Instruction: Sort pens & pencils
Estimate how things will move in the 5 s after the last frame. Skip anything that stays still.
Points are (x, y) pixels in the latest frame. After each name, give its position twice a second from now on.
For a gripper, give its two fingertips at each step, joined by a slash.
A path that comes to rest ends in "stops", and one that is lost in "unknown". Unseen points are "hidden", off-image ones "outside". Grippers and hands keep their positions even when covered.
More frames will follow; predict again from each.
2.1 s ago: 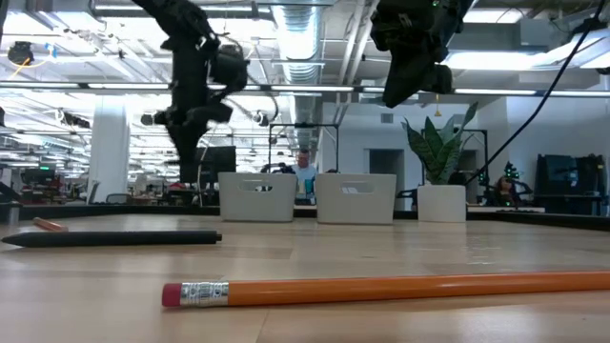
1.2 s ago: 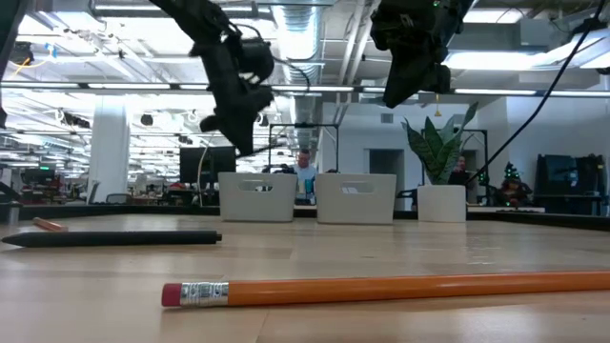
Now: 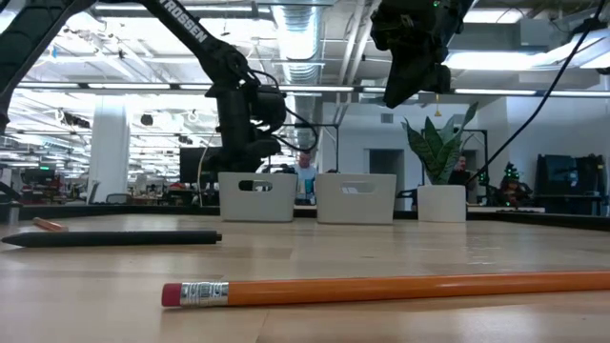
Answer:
robot's left gripper: (244, 199)/(245, 199) (244, 199)/(247, 199) (244, 199)/(247, 199) (247, 178)/(251, 177) (236, 89)/(238, 87) (190, 43)/(192, 38) (195, 59)/(195, 53) (191, 56)/(190, 50) (192, 57)/(189, 51) (189, 69)/(188, 65) (186, 76)/(184, 72)
robot's right gripper: (387, 102)/(390, 108) (387, 102)/(390, 108) (387, 102)/(390, 108) (386, 102)/(390, 107) (386, 102)/(390, 107) (382, 99)/(385, 105) (383, 92)/(385, 100) (386, 35)/(384, 48) outside (414, 18)/(389, 88) (493, 162)/(445, 207)

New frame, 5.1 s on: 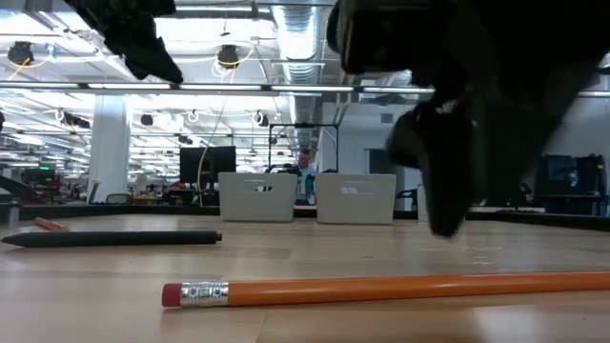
orange pencil with eraser: (400, 288) (400, 288) (400, 288) (400, 288) (400, 288) (400, 288) (390, 282) (387, 269) (405, 262) (388, 260) (368, 234)
robot's left gripper: (183, 82)/(182, 78) (184, 97)/(183, 94) (183, 98)/(181, 95) (183, 98)/(181, 95) (183, 99)/(181, 95) (179, 101)/(178, 98) (175, 104)/(174, 101) stops
robot's right gripper: (502, 191)/(447, 230) (592, 328)/(485, 314) (540, 293)/(463, 294) (496, 294)/(448, 289) (497, 311)/(468, 305) (525, 321)/(490, 316) (494, 317)/(469, 307) (450, 296)/(440, 288) (434, 292)/(432, 288) (410, 289)/(410, 287) (383, 254)/(385, 254)

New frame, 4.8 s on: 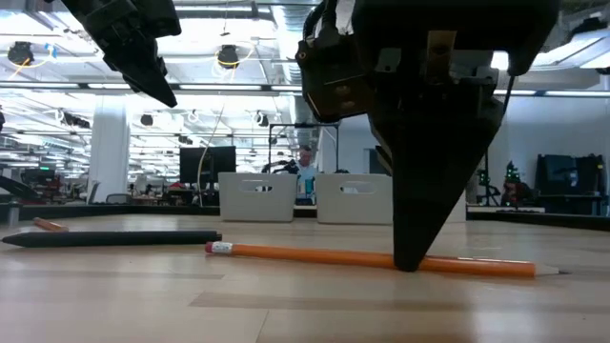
orange pencil with eraser: (384, 260) (345, 194) (334, 103) (340, 111) (351, 139) (362, 168) (369, 189) (369, 189) (369, 189) (360, 190) (351, 191)
robot's left gripper: (176, 105)/(174, 102) (176, 105)/(174, 102) (176, 105)/(174, 102) (176, 105)/(174, 102) (170, 109)/(169, 107) (168, 112)/(166, 110) stops
robot's right gripper: (401, 281)/(402, 279) (369, 197)/(373, 199) (337, 103)/(342, 107) (344, 112)/(349, 114) (359, 155)/(364, 156) (361, 193)/(366, 192) (368, 173)/(373, 173) (379, 138)/(384, 139) (403, 173)/(407, 172) (397, 189)/(401, 188) (393, 175)/(397, 174)

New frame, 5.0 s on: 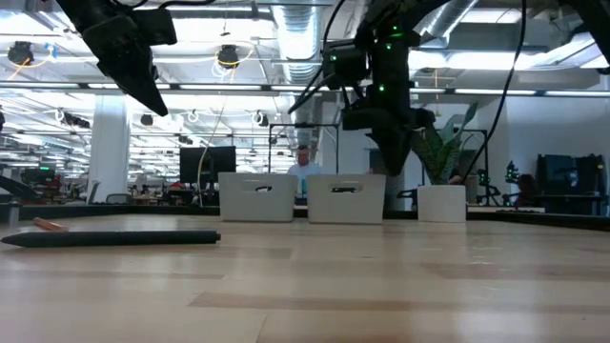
robot's left gripper: (166, 114)/(166, 113) (166, 114)/(165, 112) (184, 70)/(182, 65) (186, 10)/(184, 2) outside (184, 8)/(183, 2) (184, 29)/(185, 25) (186, 40)/(186, 36) (190, 35)/(190, 30) (193, 32)/(194, 24) (190, 43)/(192, 35)
robot's right gripper: (393, 175)/(397, 174) (383, 156)/(387, 156) (360, 129)/(364, 130) (335, 13)/(338, 17) (369, 23)/(371, 27) (399, 32)/(399, 37) (415, 42)/(416, 47) (418, 60)/(418, 65) stops

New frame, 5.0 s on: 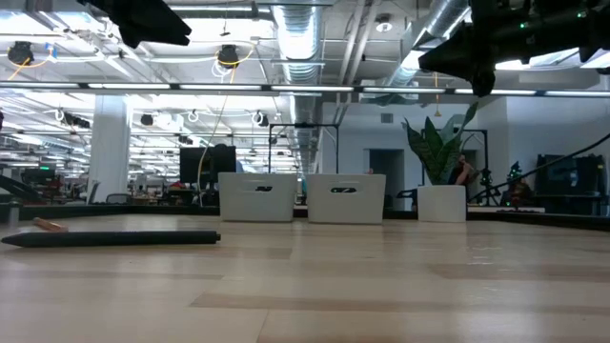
robot's left gripper: (190, 43)/(192, 35) (192, 70)/(191, 59) (181, 76)/(177, 60) (182, 120)/(181, 108) (194, 182)/(200, 175) (179, 181)/(182, 170) (182, 195)/(187, 190) (157, 238)/(157, 242) (160, 239)/(155, 243) (159, 240)/(157, 242) (161, 241)/(160, 242)
robot's right gripper: (418, 61)/(419, 66) (418, 61)/(419, 66) (418, 64)/(419, 69) (420, 76)/(421, 80) (420, 76)/(421, 81) (421, 80)/(422, 84) (422, 84)/(423, 88) stops

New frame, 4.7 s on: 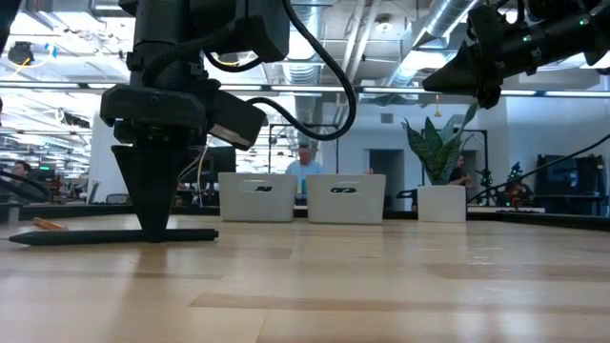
matte black pen: (114, 236) (116, 236) (126, 232) (165, 205) (226, 151) (267, 117) (274, 131) (263, 178) hidden hidden hidden
robot's left gripper: (158, 241)/(157, 243) (161, 240)/(161, 241) (172, 232)/(172, 232) (184, 225)/(184, 225) (248, 158)/(248, 158) (278, 116)/(279, 116) (282, 128)/(285, 127) (271, 175)/(274, 175) (266, 198)/(268, 198) (268, 198)/(272, 198) (262, 192)/(267, 192)
robot's right gripper: (422, 84)/(424, 88) (423, 88)/(425, 92) (425, 91)/(426, 95) (425, 92)/(426, 95) (425, 92)/(426, 95) (425, 92)/(426, 96) (425, 92)/(426, 95) (426, 96)/(427, 99) (428, 100)/(429, 103) stops

